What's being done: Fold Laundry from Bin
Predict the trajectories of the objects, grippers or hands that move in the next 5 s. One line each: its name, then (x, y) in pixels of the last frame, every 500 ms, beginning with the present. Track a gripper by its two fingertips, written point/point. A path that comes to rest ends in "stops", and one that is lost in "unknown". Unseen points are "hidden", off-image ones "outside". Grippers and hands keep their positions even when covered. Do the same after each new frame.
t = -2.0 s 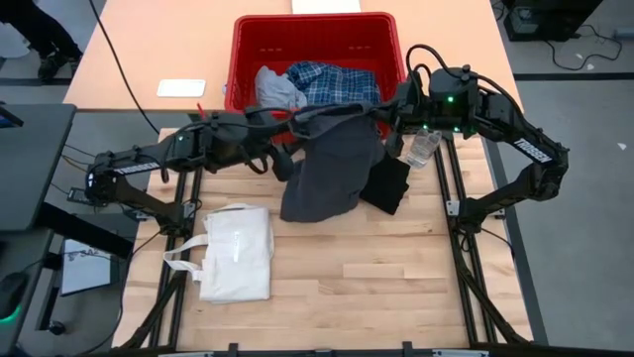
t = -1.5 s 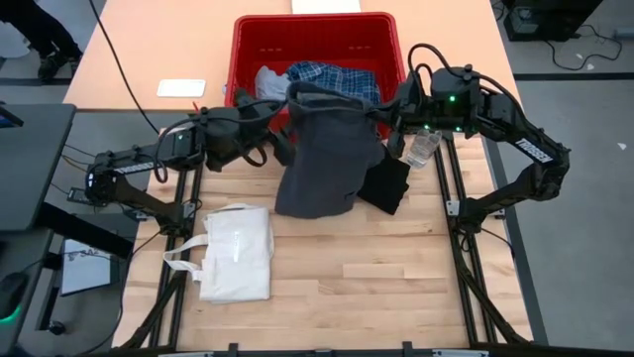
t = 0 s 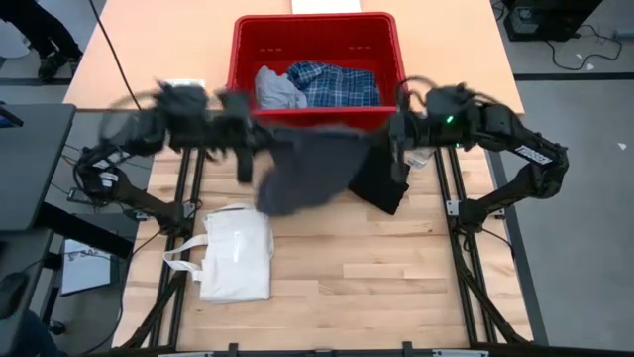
dark gray shorts: (312, 168) (334, 238) (344, 261) (340, 246) (331, 235) (322, 225) (320, 225) (319, 226) (320, 232) (322, 241) (323, 243)
robot's left gripper: (290, 140)/(290, 141) (314, 287)/(315, 288) (326, 305)/(326, 305) (316, 216)/(317, 217) (312, 205)/(315, 208) (304, 166)/(311, 172) (291, 191)/(297, 199) (296, 235)/(303, 242) (278, 250)/(286, 257) (302, 251)/(308, 260) (325, 243)/(328, 255)
robot's right gripper: (361, 136)/(361, 134) (381, 281)/(381, 280) (382, 308)/(381, 306) (369, 228)/(369, 227) (368, 215)/(368, 215) (343, 205)/(345, 198) (366, 215)/(373, 206) (359, 219)/(362, 212) (363, 254)/(364, 251) (359, 272)/(360, 268) (351, 274)/(350, 271)

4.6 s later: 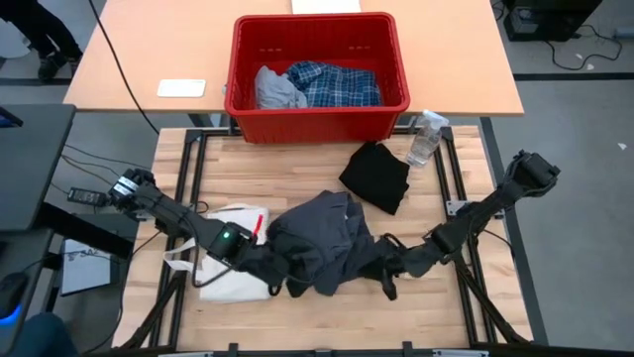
robot's left gripper: (312, 249)/(317, 259) (326, 242)/(329, 254) (325, 235)/(327, 251) (340, 244)/(341, 259) (340, 250)/(340, 263) (322, 218)/(322, 219) (299, 210)/(300, 211) (299, 206)/(299, 207) (294, 203)/(295, 204) stops
robot's right gripper: (358, 276)/(358, 272) (349, 268)/(348, 265) (355, 262)/(356, 259) (366, 252)/(371, 247) (367, 252)/(373, 247) (362, 246)/(368, 241) (337, 222)/(342, 209) (323, 218)/(324, 207) (327, 223)/(327, 223) (340, 207)/(340, 207) (316, 220)/(317, 206)

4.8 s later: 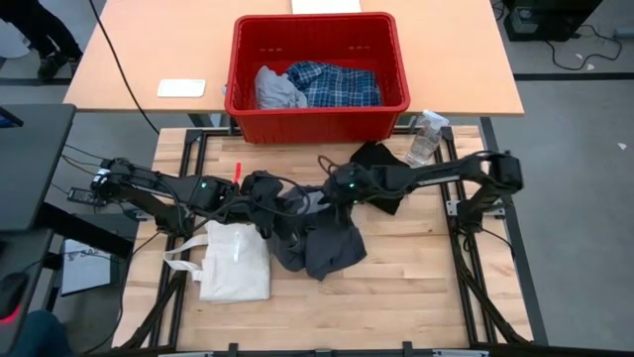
dark gray shorts: (318, 233) (318, 233) (317, 232) (336, 227) (335, 230) (328, 236) stops
robot's left gripper: (291, 201)/(292, 202) (287, 200)/(288, 201) (278, 194)/(279, 195) (290, 199)/(291, 200) (281, 237)/(282, 238) (264, 239)/(270, 250) (246, 230)/(254, 243) (249, 238)/(258, 250) (261, 234)/(267, 245) (263, 241)/(265, 244) (264, 238)/(265, 238)
robot's right gripper: (318, 213)/(318, 204) (316, 226)/(316, 217) (341, 216)/(341, 216) (395, 227)/(395, 227) (375, 252)/(375, 251) (358, 247)/(358, 247) (359, 230)/(360, 226) (383, 225)/(387, 207) (390, 243)/(392, 226) (379, 241)/(379, 223) (375, 233)/(375, 232)

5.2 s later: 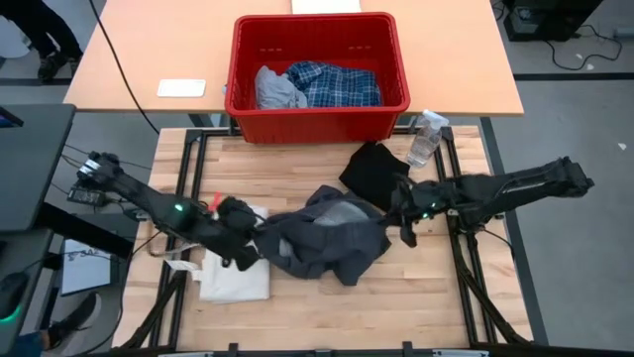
dark gray shorts: (324, 238) (324, 209) (330, 227) (328, 237) (330, 239) (335, 252) (339, 270) (313, 238) stops
robot's left gripper: (261, 232)/(261, 233) (245, 200)/(245, 201) (234, 204)/(233, 205) (237, 206)/(237, 207) (252, 210)/(252, 211) (245, 278)/(245, 279) (243, 260)/(243, 260) (238, 221)/(239, 222) (217, 231)/(218, 231) (220, 232)/(221, 233) (239, 244)/(238, 246)
robot's right gripper: (378, 223)/(378, 222) (409, 183)/(409, 182) (441, 200)/(440, 199) (427, 195)/(426, 194) (403, 189)/(403, 188) (427, 218)/(426, 217) (425, 204)/(425, 203) (340, 156)/(341, 155) (318, 168)/(320, 161) (312, 206)/(319, 193) (299, 304)/(302, 290)

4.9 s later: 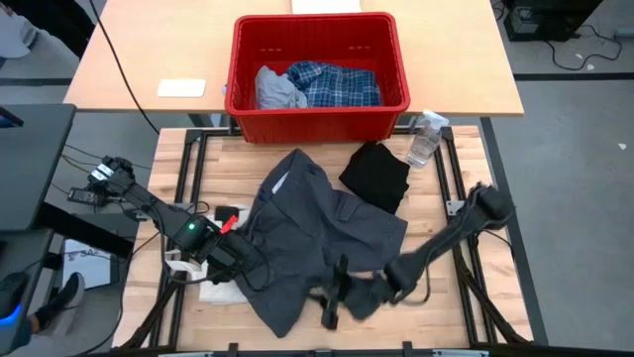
robot's left gripper: (236, 242)/(236, 244) (239, 238)/(239, 240) (232, 237)/(232, 239) (239, 247)/(239, 249) (242, 247)/(242, 249) (248, 249)/(248, 252) (248, 249)/(248, 254) (244, 248)/(244, 252) (255, 250)/(256, 254) stops
robot's right gripper: (301, 290)/(305, 277) (281, 322)/(283, 309) (320, 306)/(321, 295) (341, 299)/(343, 288) (319, 318)/(321, 306) (327, 319)/(333, 312) (347, 346)/(353, 338) (354, 337)/(361, 331) (360, 355)/(365, 348) (338, 344)/(346, 327) (306, 333)/(309, 311)

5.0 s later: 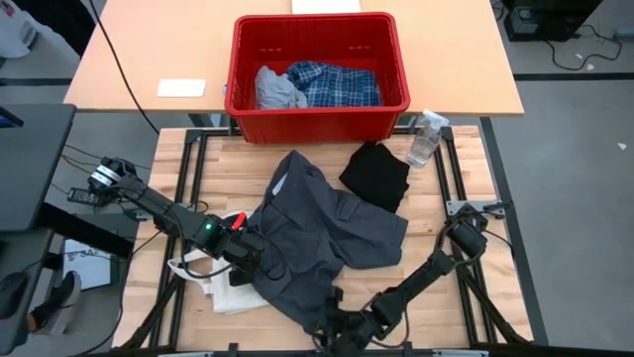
dark gray shorts: (318, 237) (318, 235) (329, 241) (340, 257) (335, 275) stops
white tote bag: (237, 263) (237, 263) (247, 278) (257, 291) stops
robot's left gripper: (251, 251)/(252, 255) (253, 245)/(254, 249) (246, 260)/(248, 263) (275, 260)/(275, 260) (253, 307)/(254, 310) (246, 288)/(250, 297) (275, 261)/(279, 271) (279, 262)/(283, 274) (278, 270)/(287, 278) (282, 284)/(292, 288) (278, 281)/(288, 285)
robot's right gripper: (306, 333)/(309, 311) (311, 323)/(311, 307) (367, 325)/(367, 324) (414, 306)/(414, 305) outside outside/(382, 349) (343, 271)/(344, 258) (307, 222)/(307, 212) (314, 229)/(312, 220) (314, 227)/(313, 226) (314, 227)/(314, 227)

